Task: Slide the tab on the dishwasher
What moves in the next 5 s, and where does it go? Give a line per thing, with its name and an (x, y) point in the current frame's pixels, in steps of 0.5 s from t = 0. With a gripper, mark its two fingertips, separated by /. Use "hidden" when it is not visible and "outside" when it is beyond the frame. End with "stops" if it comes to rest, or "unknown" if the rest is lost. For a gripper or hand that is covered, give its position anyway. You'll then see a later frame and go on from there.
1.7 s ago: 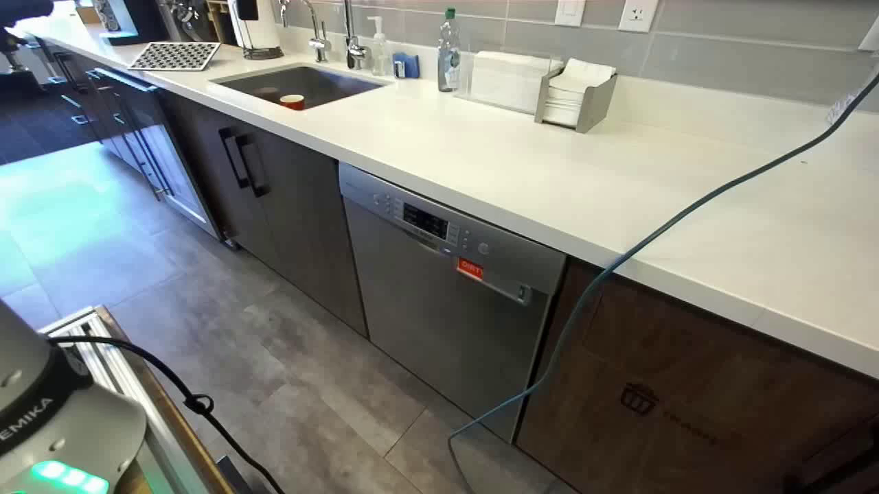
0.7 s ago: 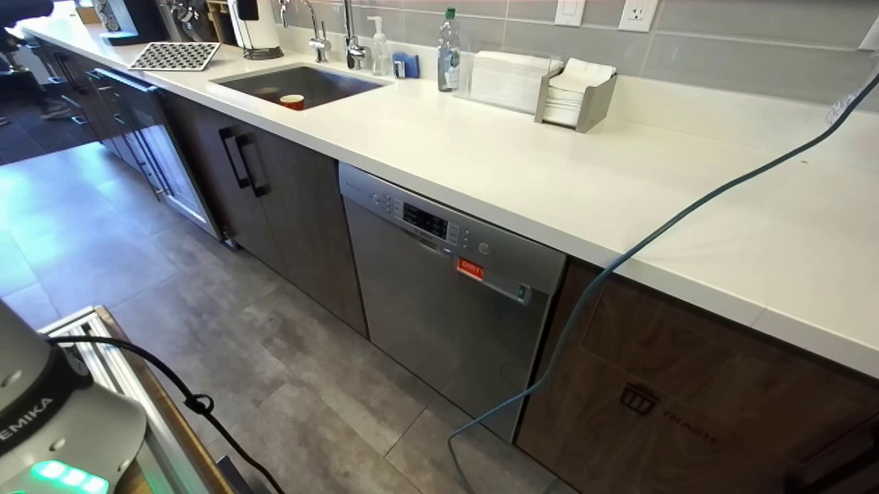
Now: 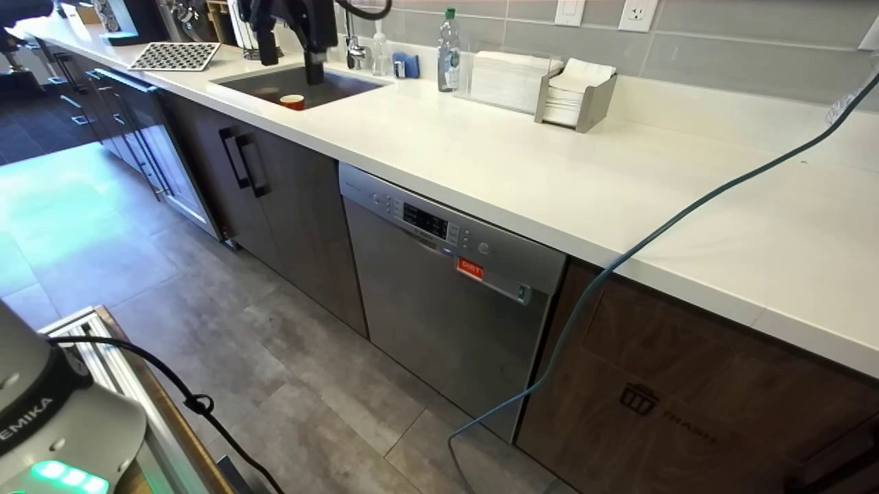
gripper: (317, 83)/(276, 66) (375, 138)/(329, 122) (400, 188)/(356, 168) (400, 187)/(357, 168) (410, 234)/(369, 209) (431, 256)/(390, 231) (445, 269)/(406, 248) (448, 285)/(410, 264) (467, 291)/(426, 272) (480, 293)/(438, 274) (471, 291)/(431, 270)

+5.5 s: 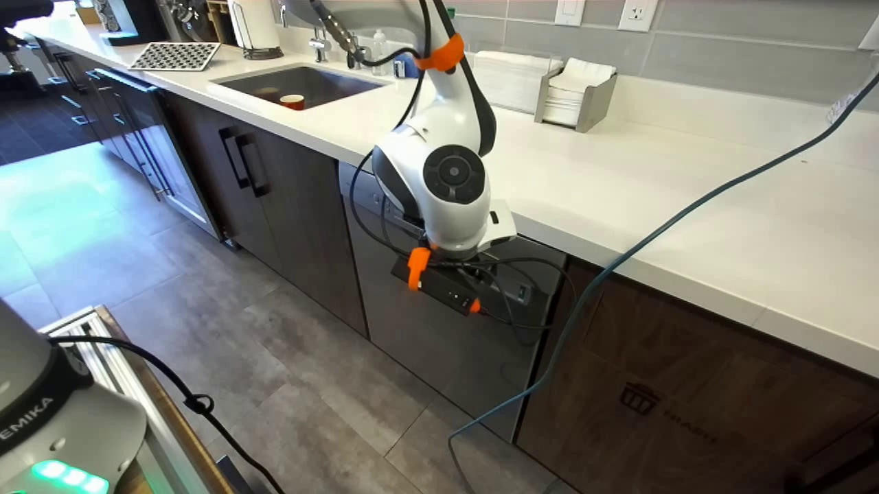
grey dishwasher sign slider tab: (507, 285) (507, 285) (507, 285) (507, 285) (506, 285) (500, 282) (496, 280) (494, 278) (490, 277) (485, 275) (480, 272)
gripper: (477, 281)/(439, 261) (488, 286)/(451, 268) (492, 286)/(455, 269) (492, 286)/(457, 270) (488, 285)/(464, 275) (478, 280)/(475, 279) (477, 279)/(476, 279) (476, 280)/(475, 279) (473, 278)/(472, 278) (467, 275)/(467, 275) (457, 270)/(457, 270)

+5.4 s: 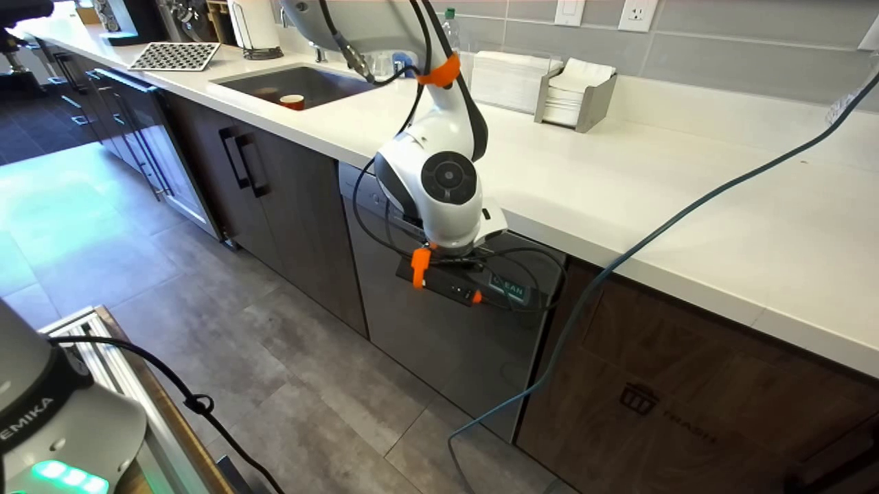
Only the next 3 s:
gripper: (456, 270)/(455, 269) (454, 286)/(433, 277) (466, 296)/(427, 279) (467, 287)/(425, 270) (465, 271)/(421, 254) (456, 253)/(413, 237) (449, 245)/(406, 231)

